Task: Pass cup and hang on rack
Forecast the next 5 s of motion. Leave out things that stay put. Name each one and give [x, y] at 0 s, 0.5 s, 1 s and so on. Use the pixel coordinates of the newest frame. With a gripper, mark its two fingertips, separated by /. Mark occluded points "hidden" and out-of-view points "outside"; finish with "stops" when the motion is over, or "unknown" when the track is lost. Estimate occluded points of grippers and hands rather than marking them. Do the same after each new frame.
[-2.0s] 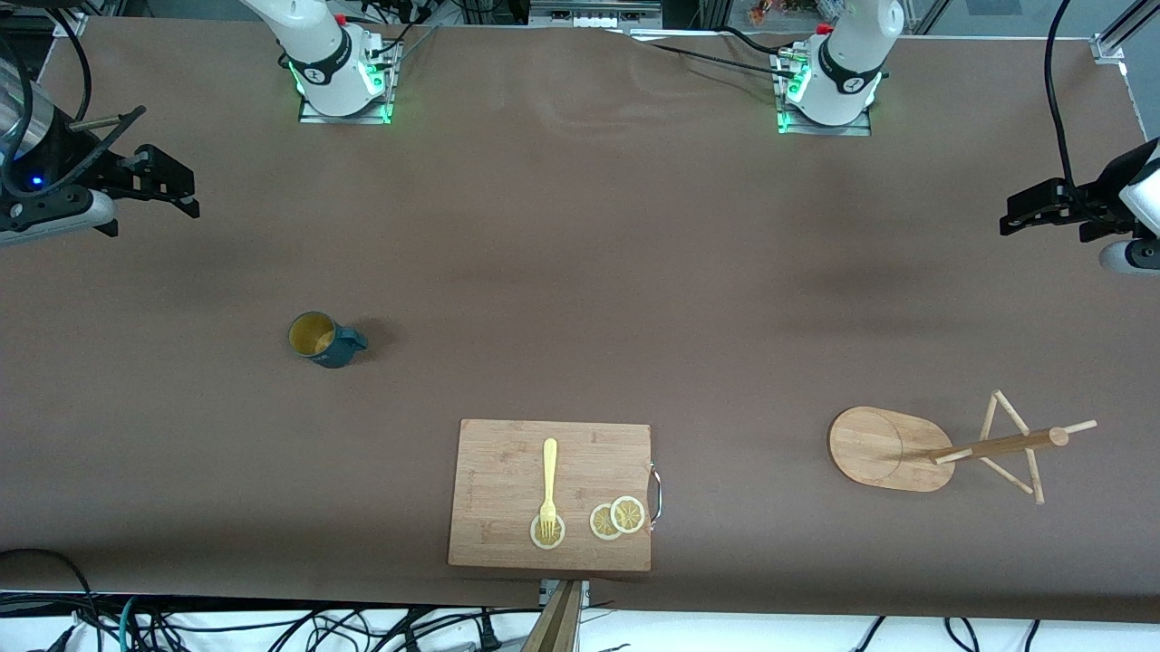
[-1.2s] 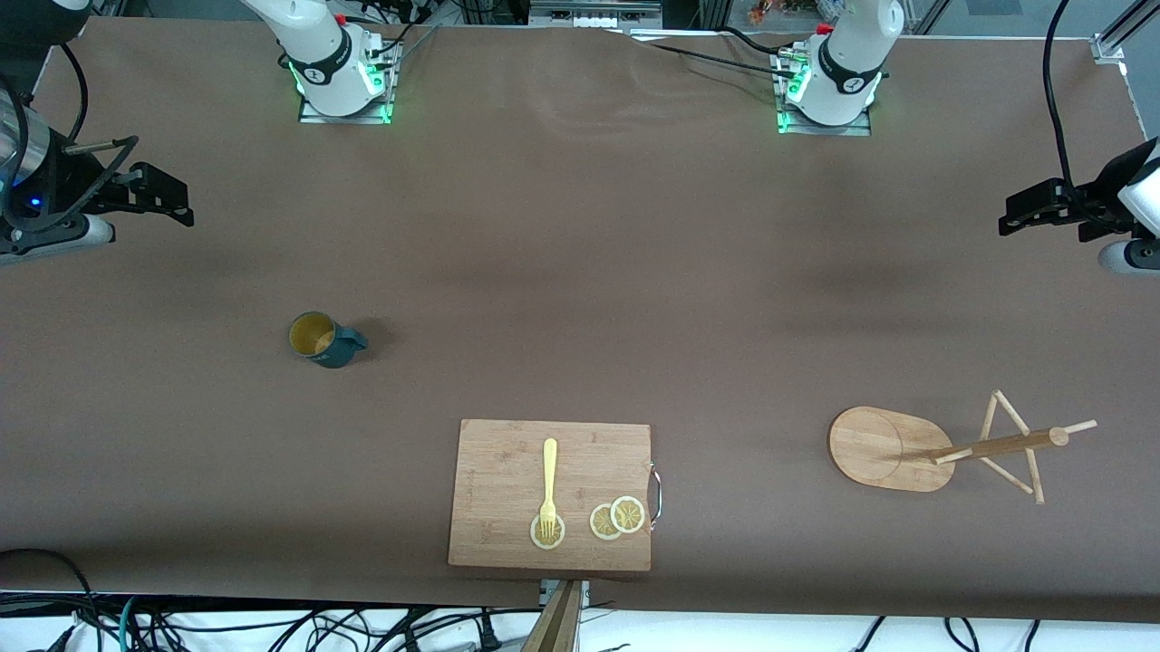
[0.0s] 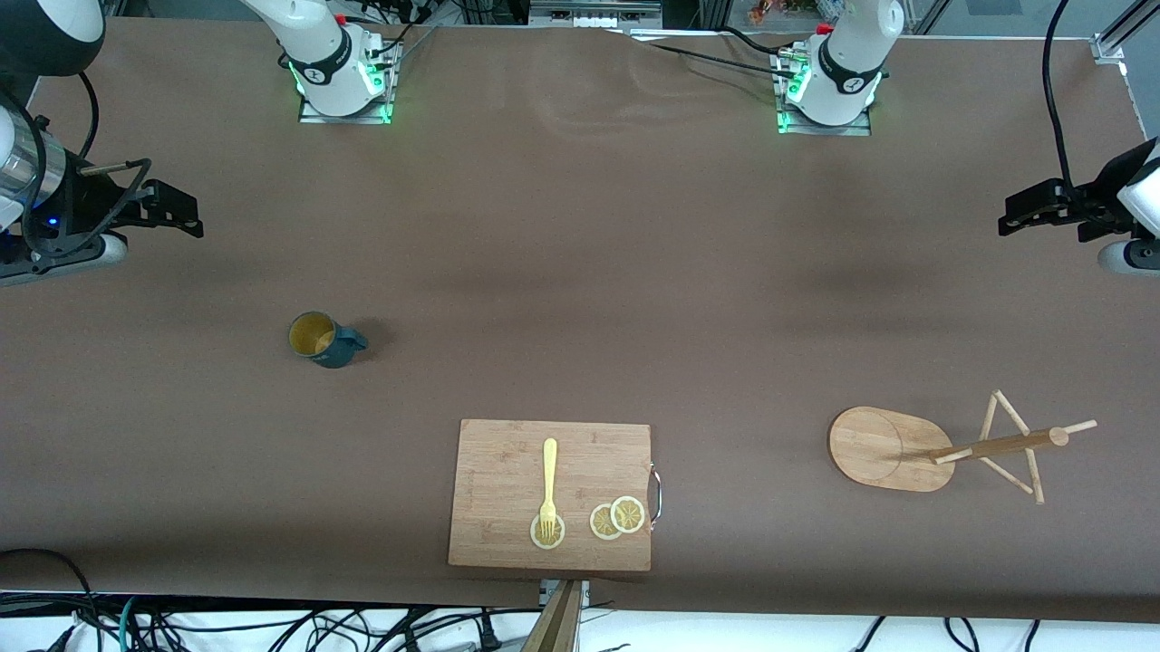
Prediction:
teal mug with yellow interior: [324, 339] [324, 339] [324, 339] [324, 339] [324, 339] [325, 339] [350, 342] [436, 327] [546, 298] [606, 291] [635, 288]
robot's right gripper: [128, 245]/[197, 231] [132, 248]/[200, 234] [184, 299]/[245, 288] [234, 350]/[287, 342] [249, 344]/[299, 336] [278, 347]/[304, 343] [305, 349]/[307, 349] [400, 337]/[402, 336] [531, 297]/[533, 297] [604, 287]/[607, 286] [611, 286]/[616, 285]

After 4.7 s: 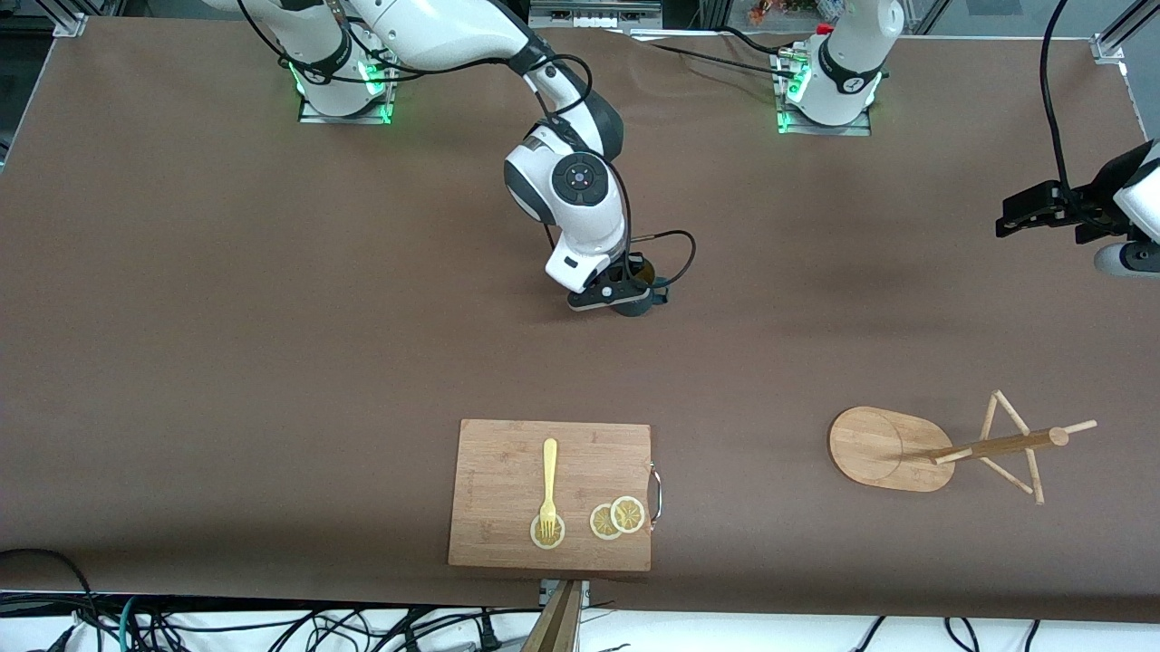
robot's left gripper: [1000, 229]/[1073, 235] [1000, 229]/[1073, 235] [992, 239]/[1064, 246] [944, 248]/[1011, 266] [867, 240]/[912, 286] [760, 264]/[774, 319] [716, 265]/[716, 317] [695, 255]/[694, 301] [687, 261]/[687, 305] [671, 263]/[674, 307] [656, 260]/[658, 303]
robot's right gripper: [608, 287]/[611, 286] [615, 286]/[624, 285] [601, 281]/[620, 278] [434, 309]/[495, 305] [247, 273]/[315, 269] [142, 212]/[208, 209] [129, 217]/[199, 213] [100, 206]/[169, 202] [91, 201]/[164, 198] [69, 200]/[145, 197] [73, 206]/[149, 202]

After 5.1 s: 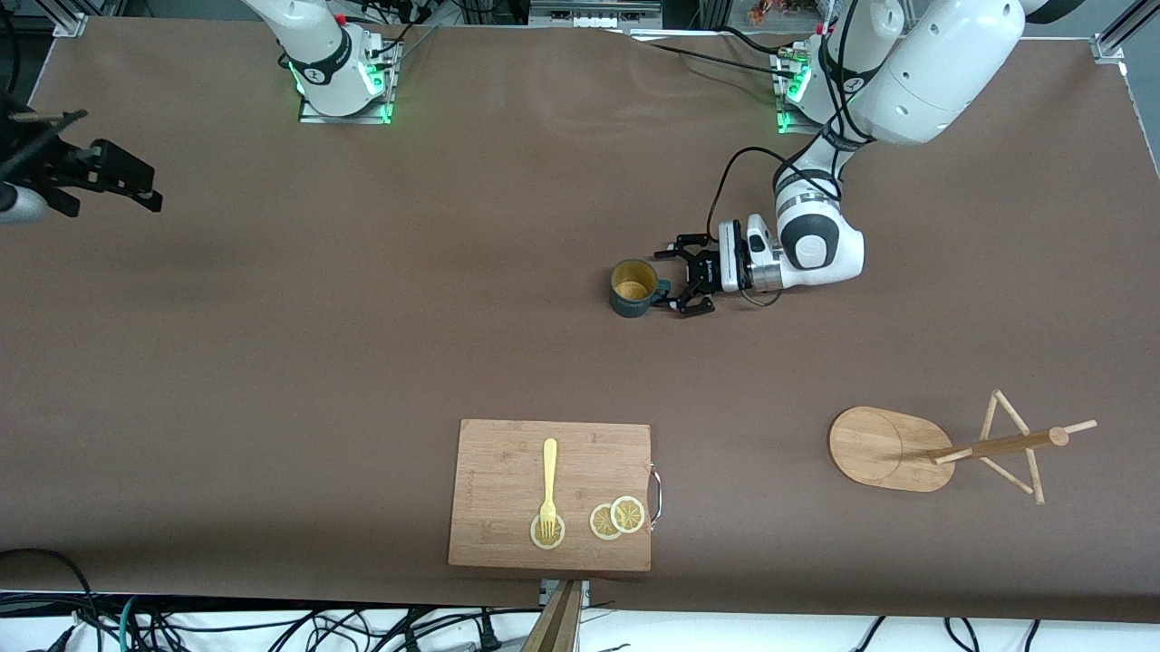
teal mug with yellow interior: [636, 288] [631, 284] [668, 314] [777, 313] [878, 313] [935, 325] [961, 356] [978, 380] [988, 397] stops
robot's left gripper: [654, 259]/[656, 302] [647, 277]/[648, 294] [676, 296]/[678, 307] [794, 288]/[791, 297] [894, 279]/[884, 284] [957, 290]/[943, 293] [974, 326]/[960, 327] [992, 346]/[978, 347] [1002, 365]/[989, 366] [1018, 361]/[973, 364] [983, 276]/[949, 283]

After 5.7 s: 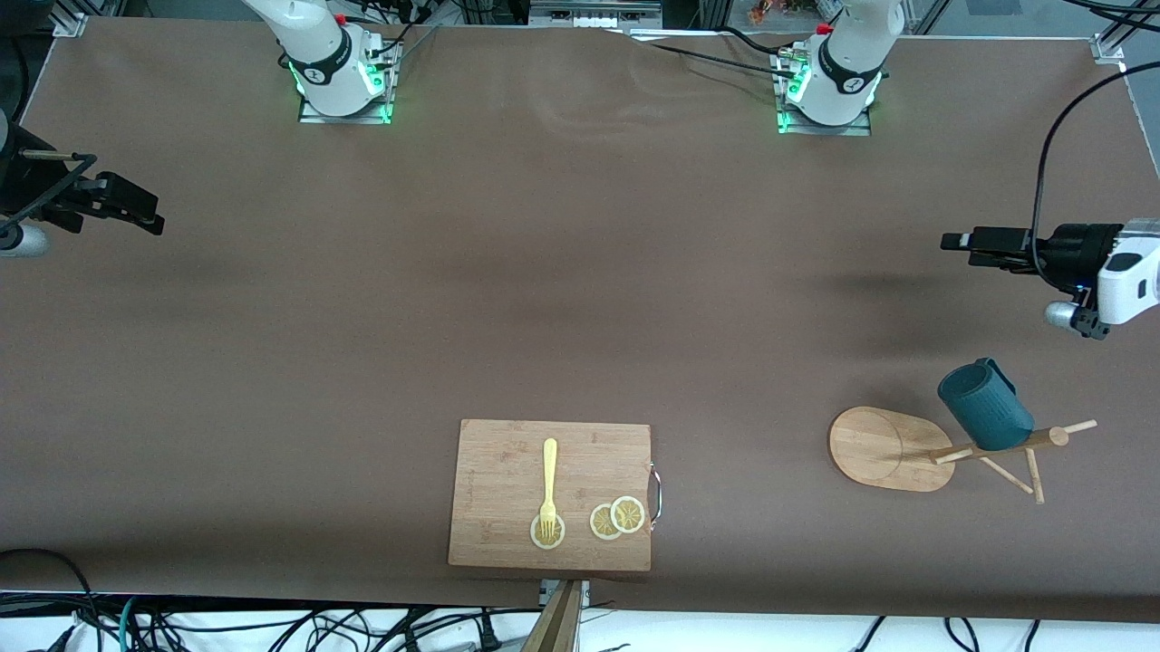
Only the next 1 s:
robot's left gripper: [945, 241]/[968, 255] [957, 244]/[1023, 265] [991, 228]/[1067, 238]

